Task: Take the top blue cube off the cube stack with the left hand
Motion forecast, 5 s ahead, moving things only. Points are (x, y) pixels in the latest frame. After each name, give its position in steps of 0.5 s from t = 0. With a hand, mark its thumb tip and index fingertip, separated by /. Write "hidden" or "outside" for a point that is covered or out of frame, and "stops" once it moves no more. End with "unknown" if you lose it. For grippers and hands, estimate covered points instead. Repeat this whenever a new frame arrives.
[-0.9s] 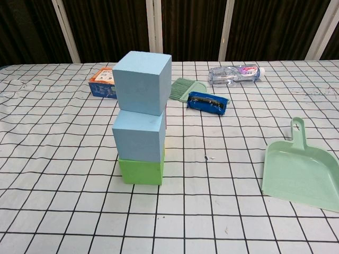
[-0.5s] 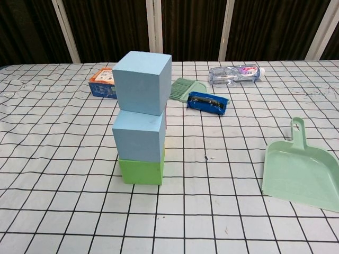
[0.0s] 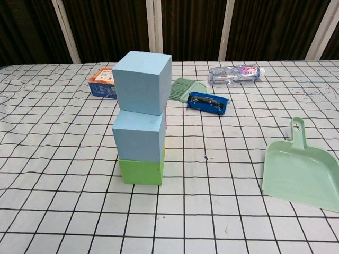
light blue cube: (143, 83) (143, 83) (143, 83) (143, 83) (143, 83) (144, 82) (148, 74) (149, 59) (136, 70) (109, 108) (96, 129)
left robot hand: outside outside (11, 89)/(57, 29) (53, 95)/(93, 34) (100, 97)/(137, 35) (124, 93)/(156, 36) (136, 84)/(160, 38) (139, 72)/(160, 28) (120, 82)/(153, 34) (83, 117)/(137, 68) (71, 137)/(122, 95)

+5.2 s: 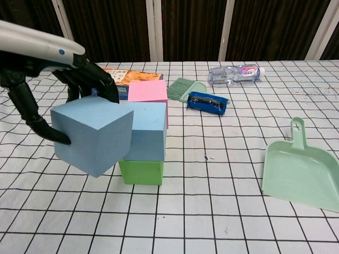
light blue cube: (93, 134) (98, 85) (34, 18) (22, 59) (5, 113) (34, 134) stops
light blue cube: (142, 131) (148, 92) (131, 100) (129, 103) (129, 103) (129, 103) (129, 103) (129, 103) (130, 105) (98, 90) (55, 80)
green cube: (142, 159) (142, 144) stops
yellow cube: (147, 134) (156, 108) (165, 102) stops
pink cube: (148, 104) (165, 80) (175, 81) stops
left robot hand: (70, 142)/(118, 104) (85, 97)/(112, 55) (21, 30)/(42, 2) (7, 69)/(21, 16) outside (11, 108)/(42, 65) (63, 83)/(86, 30) (98, 100)/(116, 56) (124, 114)/(141, 80) (103, 101)/(120, 73) (58, 82)/(77, 41)

